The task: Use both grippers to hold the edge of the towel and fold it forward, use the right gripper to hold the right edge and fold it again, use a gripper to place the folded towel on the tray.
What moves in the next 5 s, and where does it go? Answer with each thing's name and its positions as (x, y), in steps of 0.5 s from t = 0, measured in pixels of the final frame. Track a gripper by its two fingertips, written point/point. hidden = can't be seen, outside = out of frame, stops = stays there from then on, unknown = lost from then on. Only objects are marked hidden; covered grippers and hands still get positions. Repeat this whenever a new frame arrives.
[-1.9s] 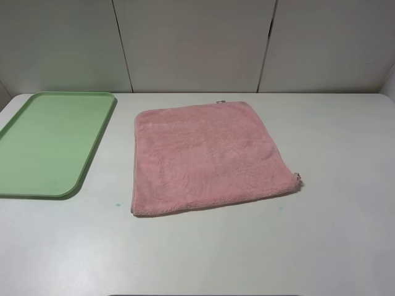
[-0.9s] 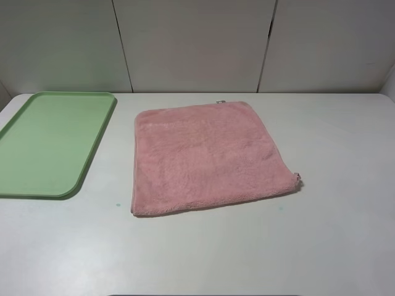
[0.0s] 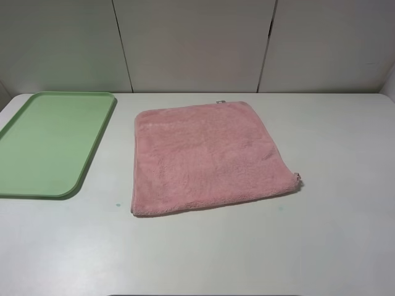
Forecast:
left gripper: outside outside outside outside (114, 213)/(102, 162) (120, 227)/(117, 177) (135, 239)/(140, 191) (146, 241)/(151, 196) (150, 234)/(154, 202) (152, 215)/(154, 210) (152, 215)/(154, 210)
right gripper: outside outside outside outside (322, 175)/(335, 126) (318, 176)/(328, 128) (314, 177)/(322, 129) (313, 176)/(321, 129) (312, 175)/(320, 127) (310, 175)/(317, 127) (300, 178)/(298, 131)

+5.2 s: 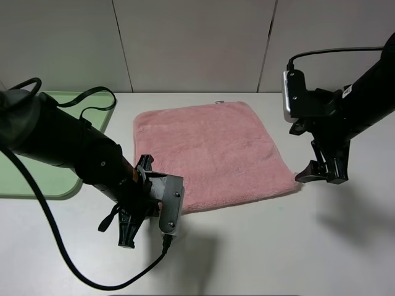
pink towel: (206, 158) (206, 158) (206, 158) (206, 159) (207, 159) (208, 159) (211, 156) (216, 153) (218, 156) (219, 161) (221, 162)
left gripper: (152, 215)/(154, 210) (152, 215)/(154, 210) (152, 215)/(154, 210) (152, 215)/(154, 210) (152, 215)/(154, 210) (151, 214)/(153, 209) (141, 202)/(142, 197) (122, 176)/(123, 171) (108, 164)/(108, 159) (117, 159)/(118, 154) (129, 152)/(129, 147)
right gripper: (296, 179)/(290, 132) (291, 189)/(285, 146) (287, 200)/(281, 159) (283, 204)/(277, 172) (277, 186)/(278, 181) (279, 184)/(280, 179) (288, 172)/(290, 167) (300, 154)/(302, 149) (309, 144)/(311, 139) (305, 145)/(307, 140) (299, 143)/(301, 139)

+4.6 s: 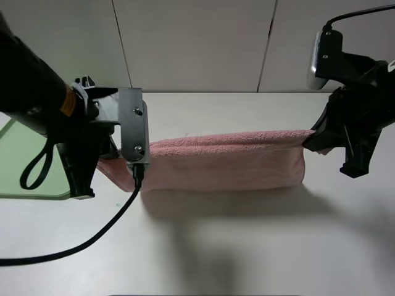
left gripper: (120, 157)/(120, 152) (132, 150)/(133, 146) (144, 143)/(145, 139) (151, 139)/(152, 135) (149, 150)/(149, 124) (149, 154)/(148, 120) (137, 148)/(139, 116) (111, 135)/(118, 109) (60, 141)/(68, 123) (17, 155)/(22, 144) outside
right gripper: (304, 146)/(306, 141) (297, 142)/(299, 138) (290, 139)/(291, 135) (286, 137)/(287, 133) (285, 142)/(294, 114) (284, 143)/(297, 107) (283, 142)/(298, 109) (281, 142)/(300, 114) (280, 141)/(301, 117) stops

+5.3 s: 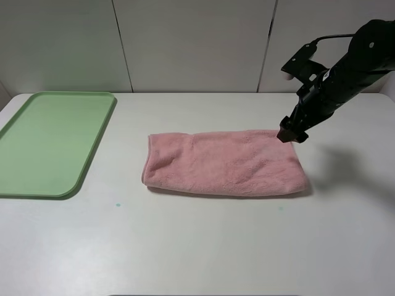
pink towel: (225, 163) (225, 163) (225, 163) (225, 163) (225, 163) (226, 163) (229, 164) (247, 167) (267, 165) (289, 156) (303, 149)
right gripper: (279, 138)/(301, 116) (278, 137)/(302, 116) (275, 136)/(310, 119) (273, 151)/(309, 137) (270, 159)/(306, 151) (273, 161)/(296, 157) (279, 161)/(284, 159) (299, 162)/(304, 160) (316, 152)/(322, 149) (335, 131)/(341, 128) (343, 114)/(348, 111)

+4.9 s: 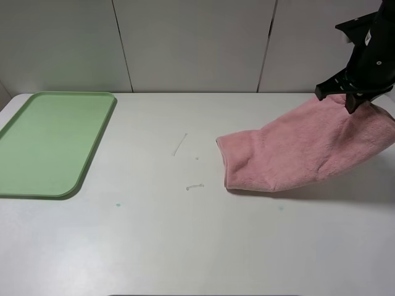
pink towel: (305, 148) (295, 152) (284, 155) (268, 156) (251, 153) (245, 156) (237, 160) (230, 163) stops
right gripper: (350, 113)/(355, 110) (321, 118)/(326, 115) (292, 123)/(297, 119) (262, 123)/(267, 119) (241, 119)/(247, 116) (228, 126)/(233, 123) (213, 131)/(237, 127) (206, 131)/(250, 125) (241, 127)/(288, 110) (292, 158)/(332, 147) (338, 202)/(368, 206)

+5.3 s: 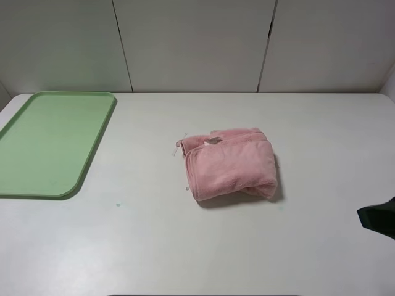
left gripper: outside outside outside outside outside outside outside (19, 173)/(19, 163) (43, 168)/(43, 159) (104, 165)/(103, 158) (143, 166)/(142, 159)

